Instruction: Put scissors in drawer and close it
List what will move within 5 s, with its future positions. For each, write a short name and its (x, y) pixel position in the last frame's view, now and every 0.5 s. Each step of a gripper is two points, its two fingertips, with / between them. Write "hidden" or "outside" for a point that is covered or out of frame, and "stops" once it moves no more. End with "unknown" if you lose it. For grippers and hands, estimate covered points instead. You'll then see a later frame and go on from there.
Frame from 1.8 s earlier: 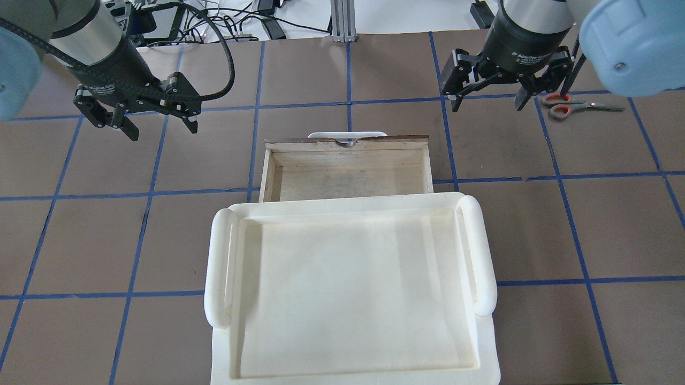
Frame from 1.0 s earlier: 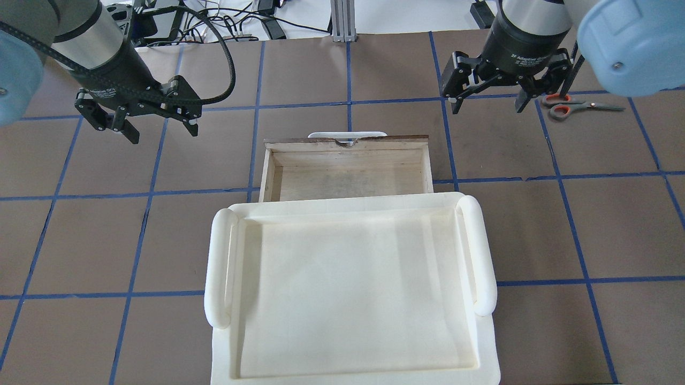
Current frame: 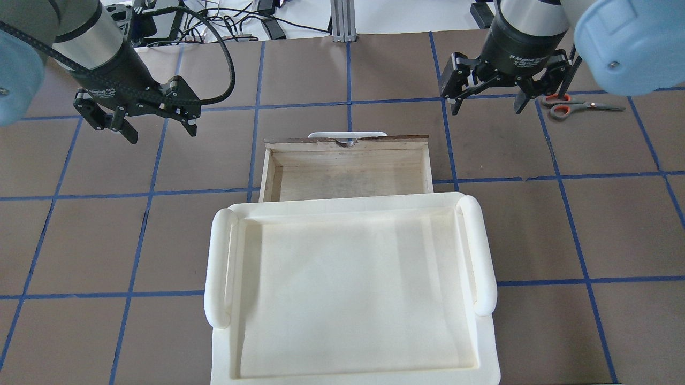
robot's right gripper: (457, 110)/(514, 108) (462, 111)/(519, 106) (514, 106)/(561, 90) (560, 108)/(590, 85) (583, 104)/(593, 72) (586, 102)/(588, 71) (585, 113)/(584, 86) (587, 116)/(583, 92) (586, 115)/(583, 95) (587, 113)/(586, 101) (593, 103)/(592, 93)

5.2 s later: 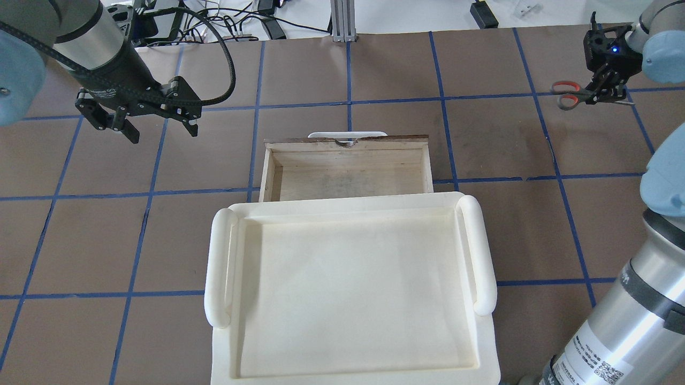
orange and grey scissors: (586, 97) (551, 78) (480, 84) (382, 125) (348, 159) (340, 172) (335, 182) (333, 187) stops
robot's left gripper: (140, 139)/(194, 133) (138, 139)/(192, 133) (139, 139)/(193, 133) (140, 139)/(194, 133) (138, 138)/(192, 133) (138, 139)/(192, 133) (137, 139)/(191, 133) (138, 138)/(192, 132) (135, 138)/(189, 131) (132, 124)/(185, 116) (175, 99)/(223, 93)
robot's right gripper: (593, 99)/(592, 88) (560, 81)/(557, 70) (492, 86)/(489, 73) (393, 131)/(393, 116) (354, 168)/(355, 154) (338, 178)/(338, 164) (336, 180)/(337, 166) (338, 184)/(340, 146) (373, 142)/(385, 101) (454, 88)/(490, 55) (466, 84)/(520, 70)

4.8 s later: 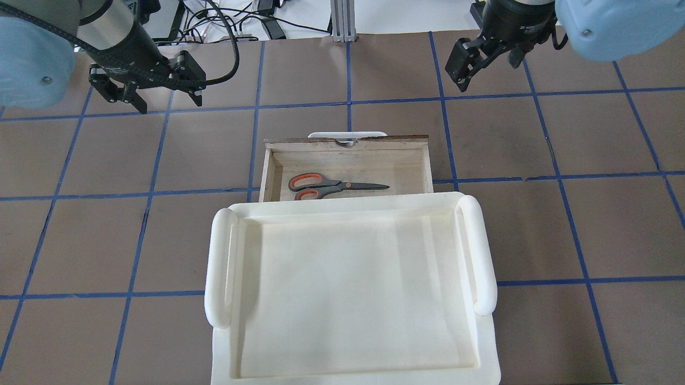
wooden drawer with white handle: (347, 171) (347, 171) (347, 171) (347, 171) (347, 171) (347, 171) (346, 172) (345, 174) (344, 179) (344, 186) (344, 193)
robot's left gripper: (148, 109)/(199, 102) (208, 96)/(254, 90) (258, 108)/(299, 103) (284, 124)/(323, 119) (291, 135)/(328, 129) (287, 143)/(325, 136) (286, 149)/(324, 142) (285, 148)/(324, 141) (284, 153)/(324, 145) (281, 158)/(322, 151) (281, 166)/(323, 159)
robot's right gripper: (463, 85)/(511, 63) (467, 83)/(525, 73) (469, 101)/(529, 97) (467, 93)/(527, 90) (466, 87)/(525, 84) stops

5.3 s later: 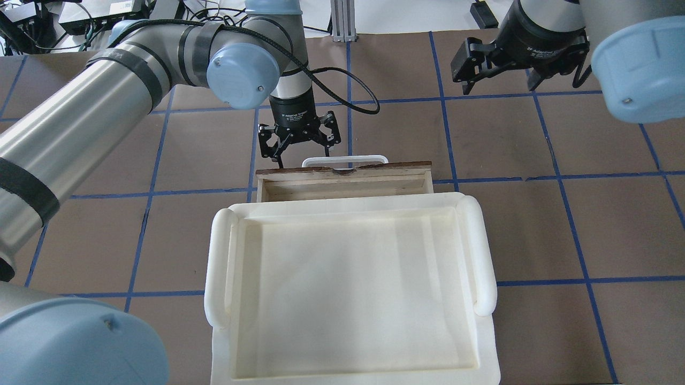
wooden drawer with white handle: (346, 197) (344, 207) (344, 215) (345, 222) (345, 229) hidden hidden hidden hidden hidden hidden
robot's left gripper: (283, 169)/(325, 161) (281, 178)/(323, 169) (277, 190)/(320, 182) (275, 201)/(319, 193) (277, 211)/(321, 202) (283, 220)/(327, 212) (283, 227)/(327, 219) (283, 230)/(327, 222) (284, 231)/(328, 223) (282, 216)/(325, 207) (290, 175)/(332, 163)

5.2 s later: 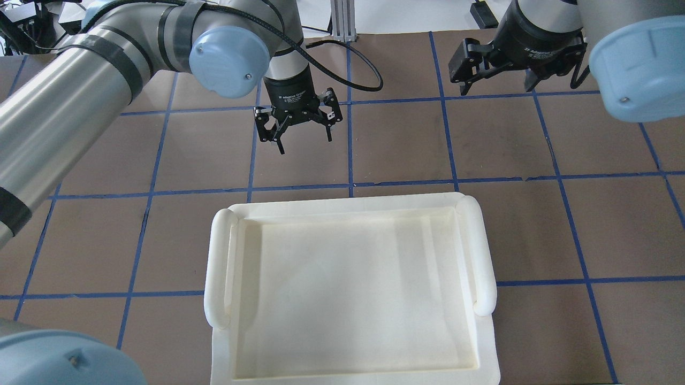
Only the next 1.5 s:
robot's left gripper: (284, 153)/(327, 141) (233, 98)/(278, 94) (176, 69)/(225, 67) (154, 95)/(206, 93)

